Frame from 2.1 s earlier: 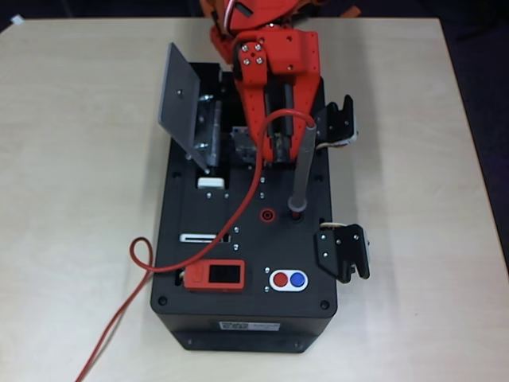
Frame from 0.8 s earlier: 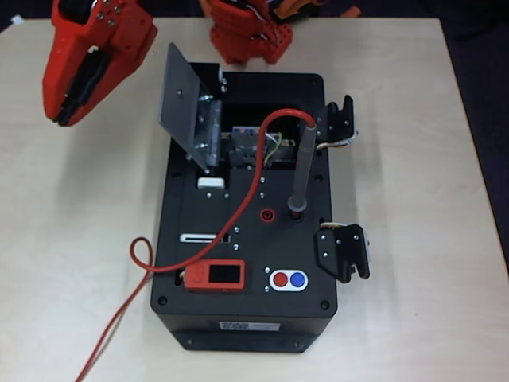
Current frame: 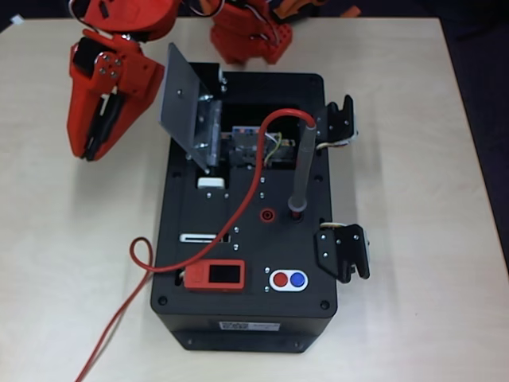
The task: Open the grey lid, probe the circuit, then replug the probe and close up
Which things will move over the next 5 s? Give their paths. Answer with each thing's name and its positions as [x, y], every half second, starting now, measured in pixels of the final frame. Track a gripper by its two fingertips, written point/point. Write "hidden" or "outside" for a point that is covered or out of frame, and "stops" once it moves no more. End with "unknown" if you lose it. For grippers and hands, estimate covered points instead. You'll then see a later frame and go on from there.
grey hinged lid: [183, 104] [220, 112] [260, 131] stops
red robot gripper: [81, 157]/[90, 159] [138, 166]/[147, 167] [190, 175]/[200, 176] [231, 175]/[241, 176] [256, 152]/[266, 153] [269, 131]/[280, 131] [273, 111]/[284, 111] [277, 97]/[288, 95] outside outside outside

